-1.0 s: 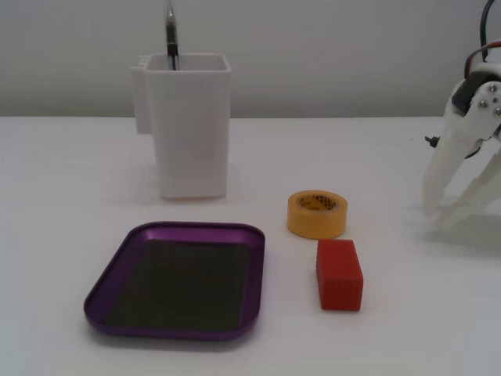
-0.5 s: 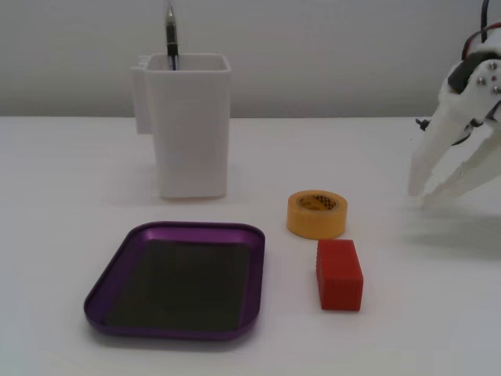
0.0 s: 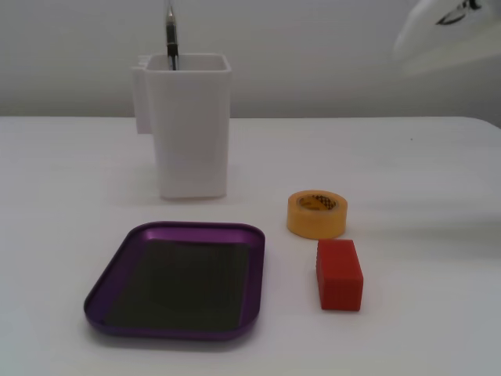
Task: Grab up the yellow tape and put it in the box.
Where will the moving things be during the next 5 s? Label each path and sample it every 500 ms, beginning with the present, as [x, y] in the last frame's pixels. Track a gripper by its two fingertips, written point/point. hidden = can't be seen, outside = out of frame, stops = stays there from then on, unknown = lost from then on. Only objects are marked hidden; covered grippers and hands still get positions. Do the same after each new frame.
yellow tape roll: [317, 214] [317, 214] [317, 214] [318, 214] [330, 214] [361, 200] [328, 125] [213, 200] [190, 237] [195, 255] [197, 262]
white robot gripper: [395, 58]/[405, 71] [345, 143]/[387, 142] [323, 201]/[379, 197] [319, 205]/[374, 204] [338, 213]/[385, 217] [371, 199]/[394, 203] [339, 121]/[367, 140] [228, 197]/[253, 210] [197, 152]/[235, 164] [192, 69]/[246, 82] outside

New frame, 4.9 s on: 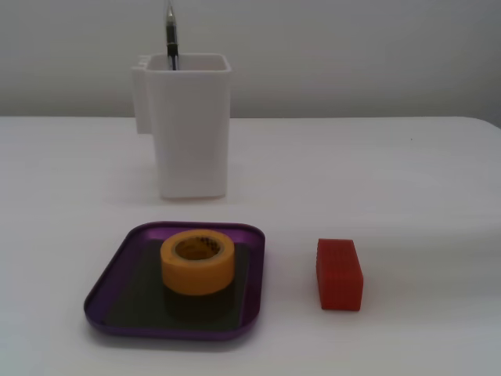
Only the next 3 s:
white robot gripper: outside [406, 72]/[439, 95] [424, 149]/[452, 169] [429, 212]/[457, 233] [433, 224]/[456, 244] [438, 226]/[455, 243] [442, 228]/[454, 241]

